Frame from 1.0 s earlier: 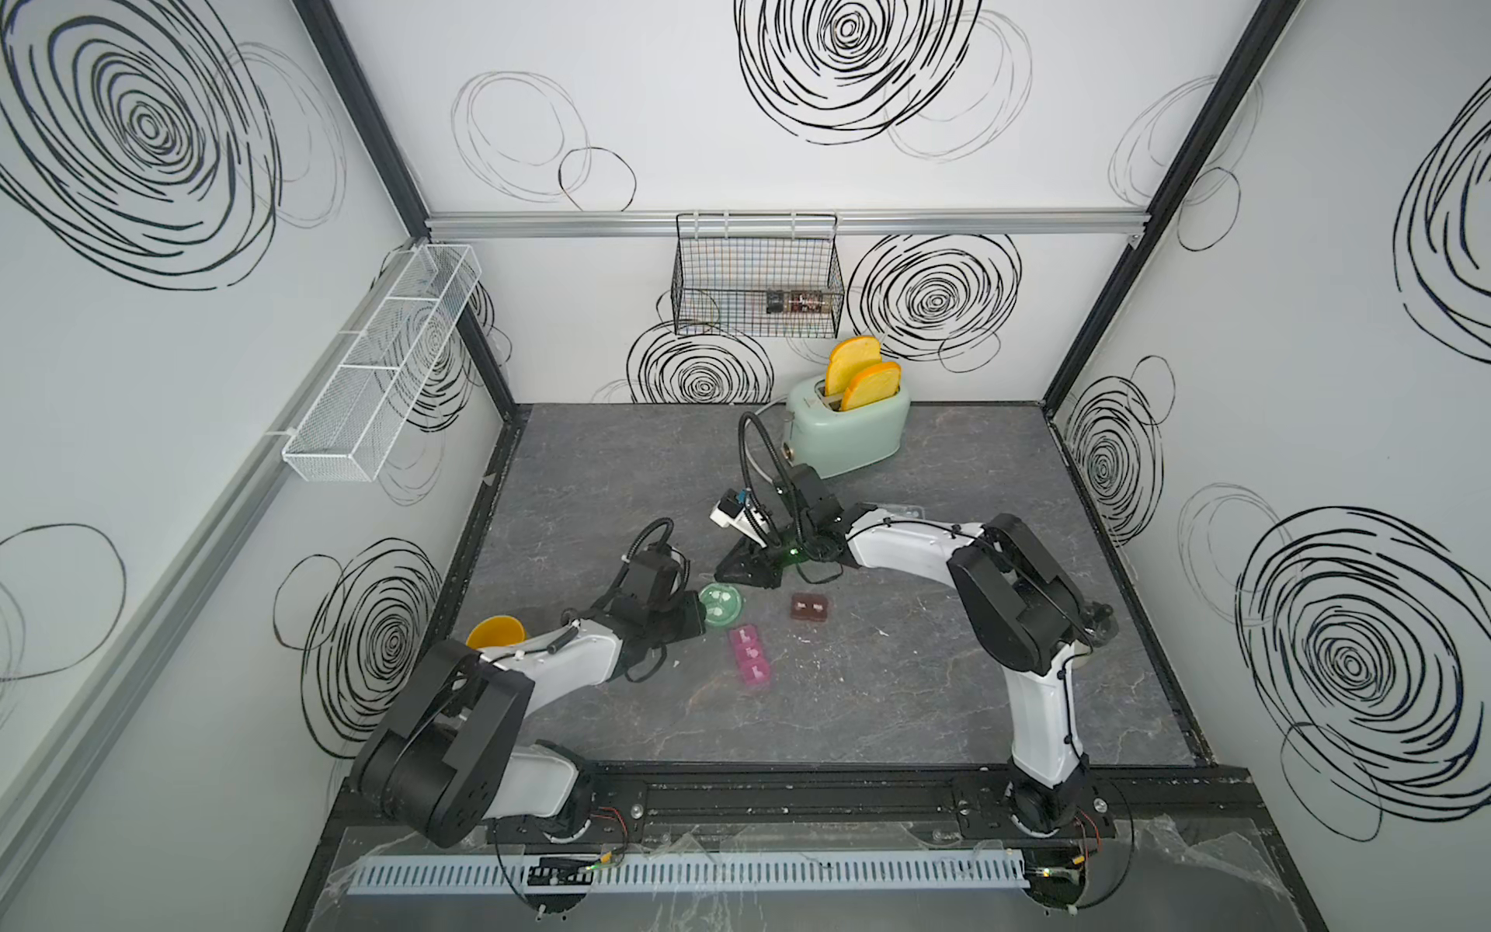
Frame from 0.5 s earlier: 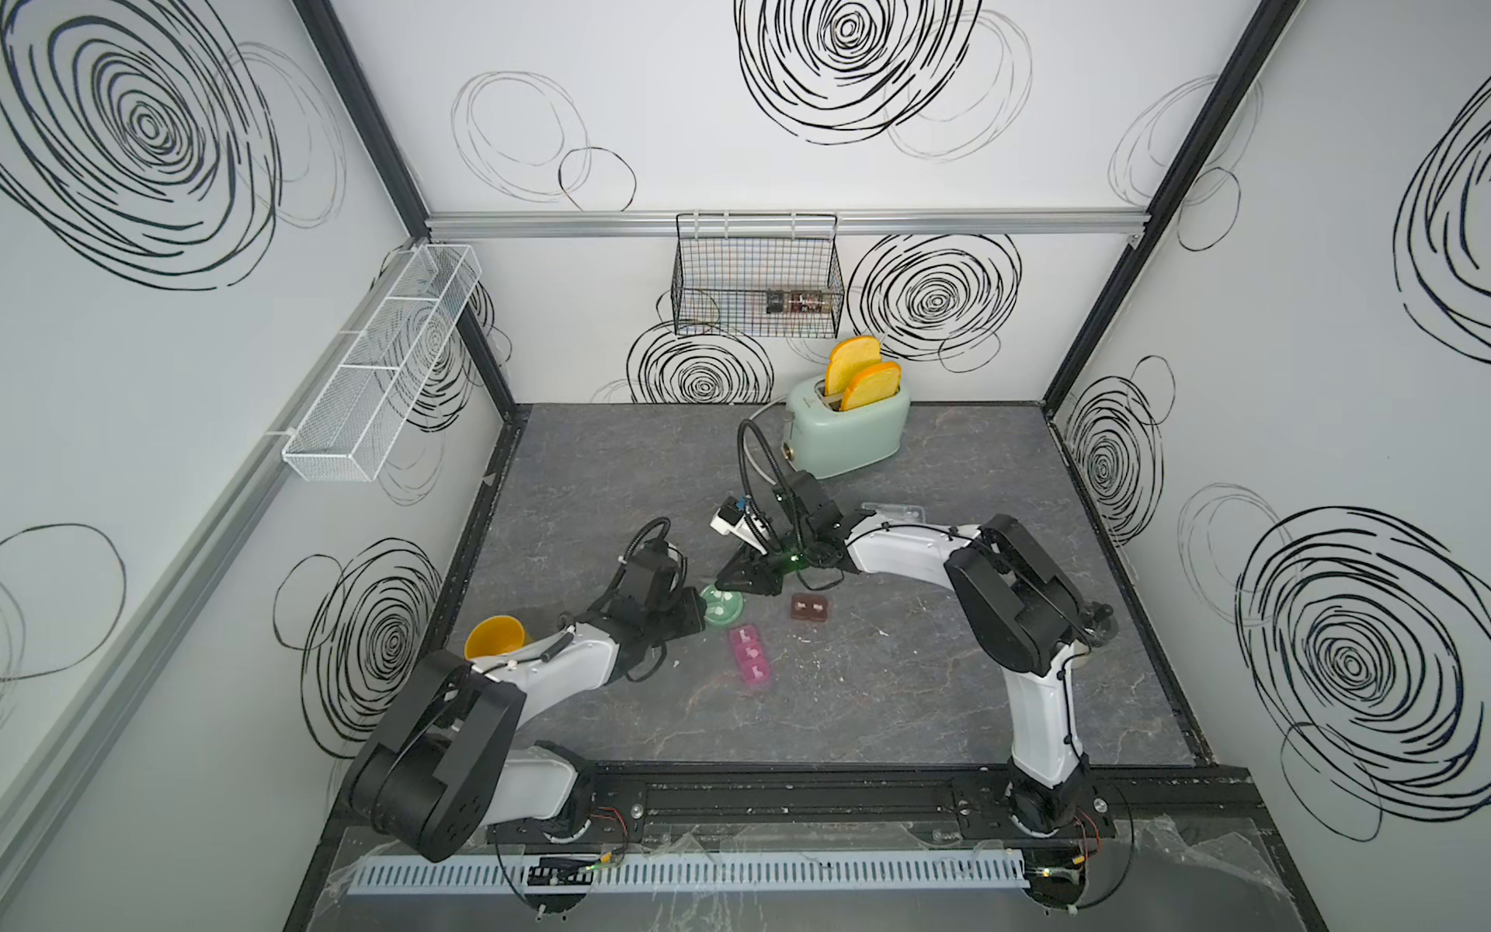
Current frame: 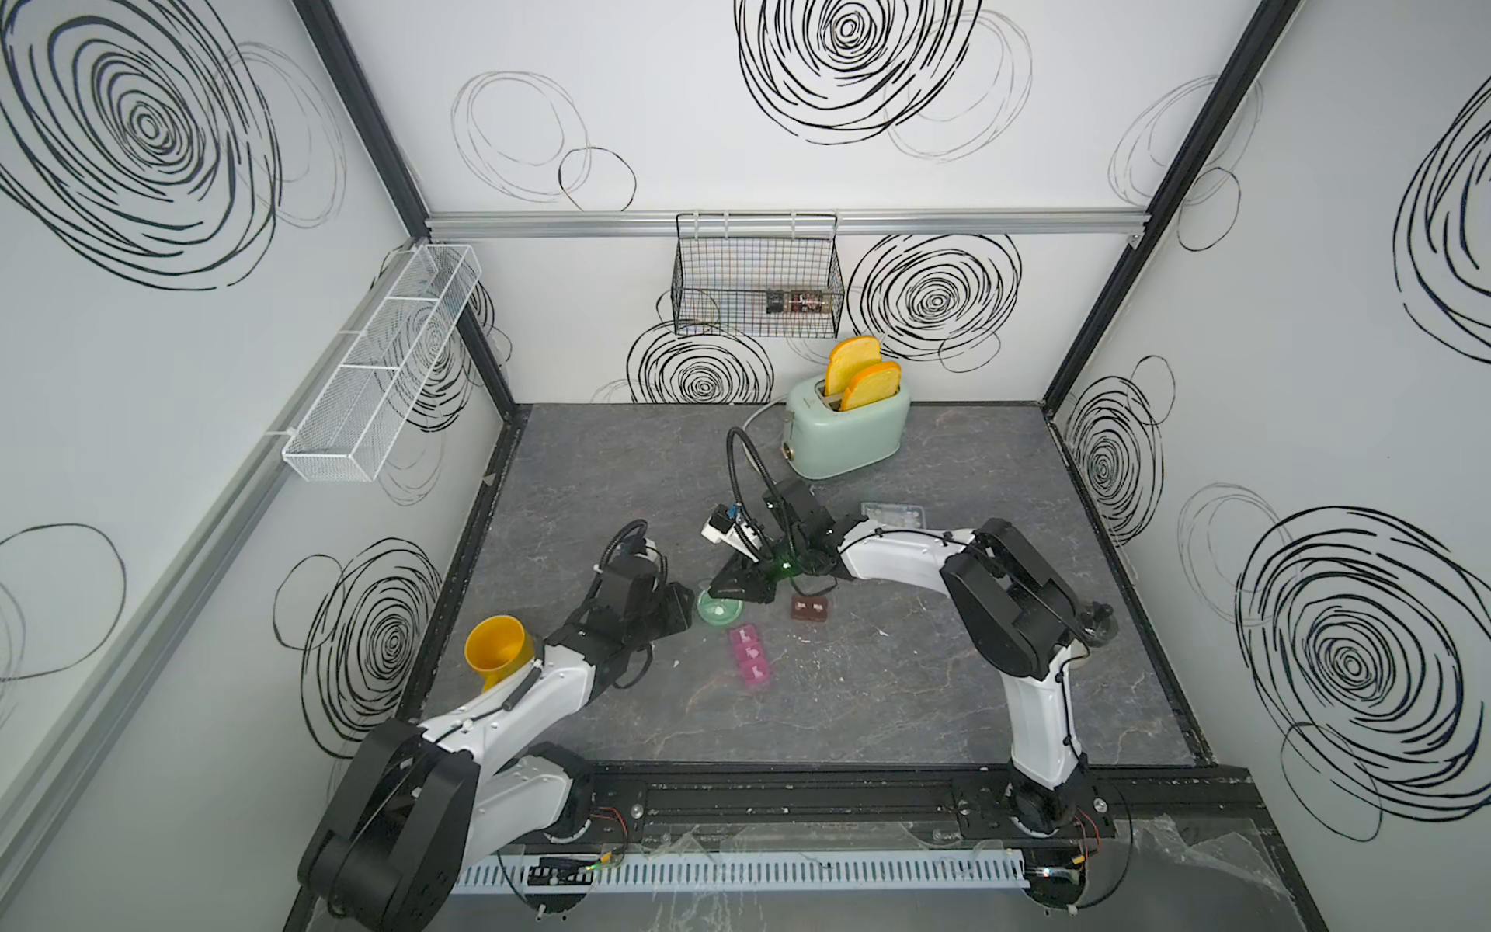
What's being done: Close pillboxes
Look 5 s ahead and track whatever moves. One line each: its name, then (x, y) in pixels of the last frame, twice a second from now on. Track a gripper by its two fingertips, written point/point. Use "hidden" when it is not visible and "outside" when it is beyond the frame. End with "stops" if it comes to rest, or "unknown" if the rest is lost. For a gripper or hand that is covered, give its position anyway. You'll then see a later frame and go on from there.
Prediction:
left gripper: (697, 615)/(692, 596) (701, 616)/(695, 597) (705, 617)/(699, 598) (709, 619)/(702, 600) (713, 624)/(706, 606) (713, 622)/(706, 605) (716, 620)/(709, 603) (719, 615)/(712, 598) (694, 586)/(683, 558) (640, 563)/(622, 522) (627, 565)/(611, 521)
right gripper: (711, 596)/(708, 589) (712, 601)/(709, 594) (714, 606)/(710, 599) (716, 609)/(711, 602) (719, 605)/(712, 598) (724, 610)/(717, 603) (722, 610)/(715, 603) (720, 603)/(713, 595) (781, 573)/(772, 557) (915, 561)/(908, 529) (949, 570)/(951, 533)

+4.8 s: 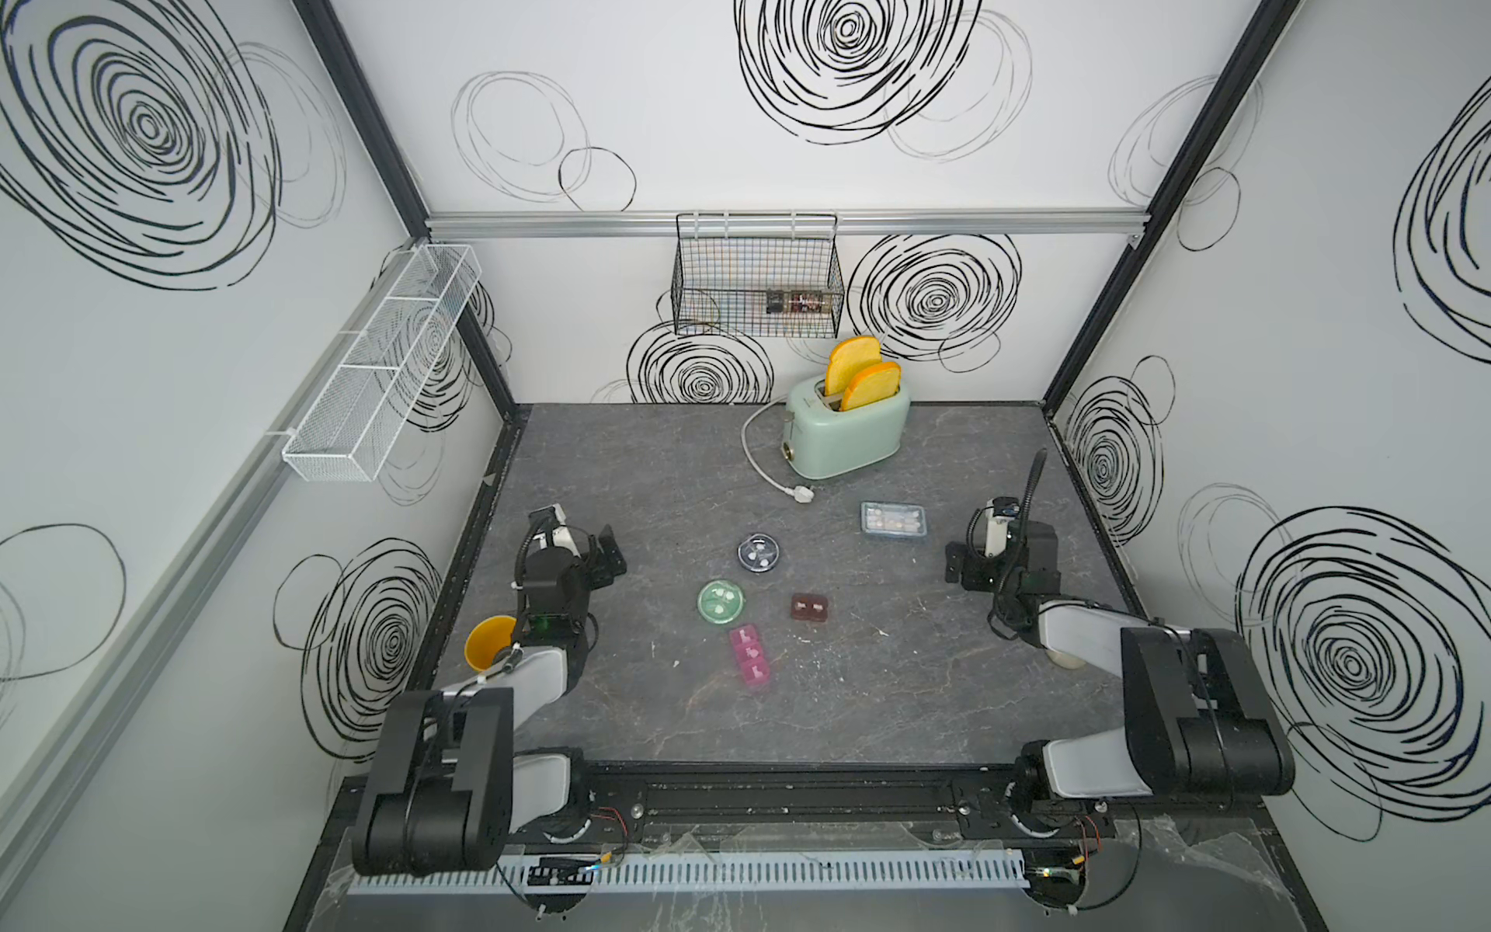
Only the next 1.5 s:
right gripper: (948, 580)/(948, 545) (951, 555)/(955, 515) stops

